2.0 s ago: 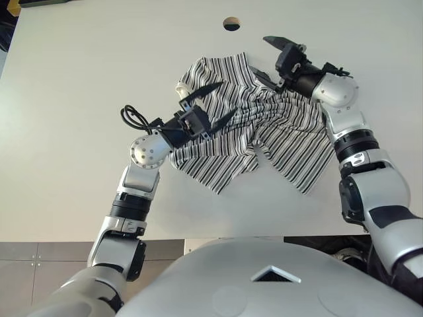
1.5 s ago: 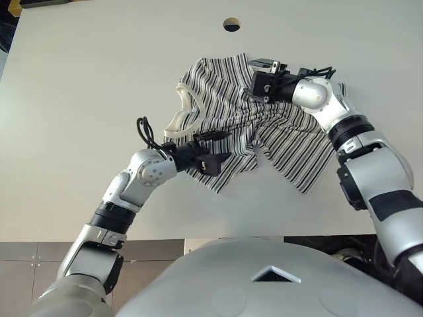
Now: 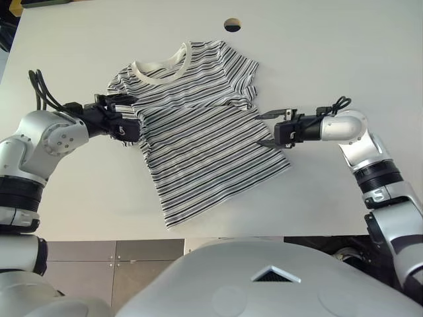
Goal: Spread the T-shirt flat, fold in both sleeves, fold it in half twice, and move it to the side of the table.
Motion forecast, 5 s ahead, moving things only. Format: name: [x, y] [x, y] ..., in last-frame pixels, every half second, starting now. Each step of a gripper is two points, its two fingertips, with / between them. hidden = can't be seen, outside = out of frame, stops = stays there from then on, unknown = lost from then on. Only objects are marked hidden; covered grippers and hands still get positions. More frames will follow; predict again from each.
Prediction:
black and white striped T-shirt: [202, 129] [214, 144] [214, 144] [214, 144] [214, 144] [216, 144] [222, 145] stops
left gripper: [138, 99]/[141, 124] [115, 74]/[130, 97] [96, 111]/[114, 114] [113, 128]/[125, 129] [123, 120]/[128, 122] [132, 98]/[135, 100] [166, 86]/[169, 88] [184, 91]/[188, 93] [180, 90]/[190, 91] [176, 88]/[190, 90] [172, 87]/[187, 88]
right gripper: [254, 118]/[256, 142] [274, 138]/[276, 163] [276, 89]/[271, 122] [274, 89]/[270, 122] [272, 93]/[267, 125] [270, 92]/[266, 124] [273, 83]/[266, 113] [284, 58]/[270, 83] [284, 67]/[270, 81] [282, 74]/[273, 80] [278, 76]/[275, 79]

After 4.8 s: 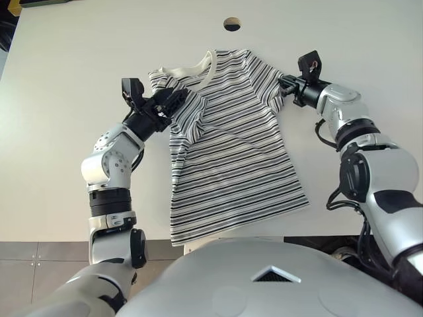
black and white striped T-shirt: [225, 145] [225, 145] [225, 146] [226, 146] [232, 140] [239, 133] [248, 125] [251, 122] [251, 122] [251, 122] [250, 127]
left gripper: [173, 88]/[188, 90] [171, 86]/[185, 87] [170, 85]/[185, 86] [169, 79]/[185, 82] [163, 53]/[185, 64] [162, 45]/[186, 64] [168, 66]/[188, 92] [166, 122]/[170, 148] [177, 148]/[176, 172] [190, 155]/[187, 180] [197, 164]/[191, 185]
right gripper: [280, 77]/[278, 80] [275, 74]/[272, 77] [253, 77]/[251, 82] [238, 80]/[235, 86] [247, 81]/[245, 86] [272, 78]/[268, 85] [321, 70]/[312, 81] [320, 140]/[317, 155] [312, 168]/[314, 183] [307, 171]/[310, 186] [306, 170]/[311, 182]

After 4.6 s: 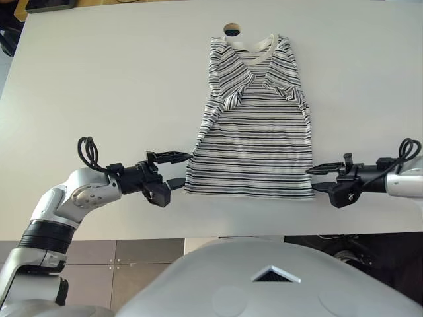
black and white striped T-shirt: [251, 122] [250, 128] [248, 134] [247, 136] [247, 120] [247, 104] [247, 101] [246, 101] [245, 110] [244, 120] [243, 125]
left gripper: [193, 156]/[189, 181] [198, 166]/[192, 185] [204, 176]/[195, 190] [206, 175]/[196, 184] [196, 126]/[191, 134] [185, 78]/[187, 84] [204, 92]/[205, 102] [229, 122]/[229, 138] [209, 108]/[213, 127] [177, 83]/[186, 104] [184, 97]/[190, 118]
right gripper: [305, 172]/[309, 186] [306, 169]/[311, 181] [306, 167]/[313, 176] [306, 156]/[313, 163] [303, 112]/[306, 119] [301, 69]/[299, 74] [291, 69]/[289, 78] [278, 80]/[278, 94] [285, 87]/[283, 106] [296, 93]/[291, 117] [293, 105]/[291, 127]

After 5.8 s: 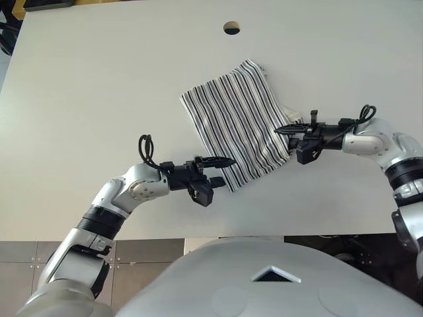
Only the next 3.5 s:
black and white striped T-shirt: [243, 125] [244, 150] [245, 174] [245, 172] [243, 162] [241, 159] [320, 126] [399, 93]
left gripper: [237, 162]/[231, 180] [234, 190]/[227, 203] [231, 218]/[223, 226] [217, 197]/[208, 203] [190, 158]/[189, 168] [134, 95]/[151, 104] [175, 52]/[198, 57] [216, 9]/[245, 9]
right gripper: [274, 131]/[280, 144] [283, 160]/[290, 169] [291, 189]/[301, 195] [284, 176]/[291, 184] [268, 133]/[270, 147] [259, 117]/[256, 133] [304, 64]/[292, 73] [348, 11]/[328, 12]

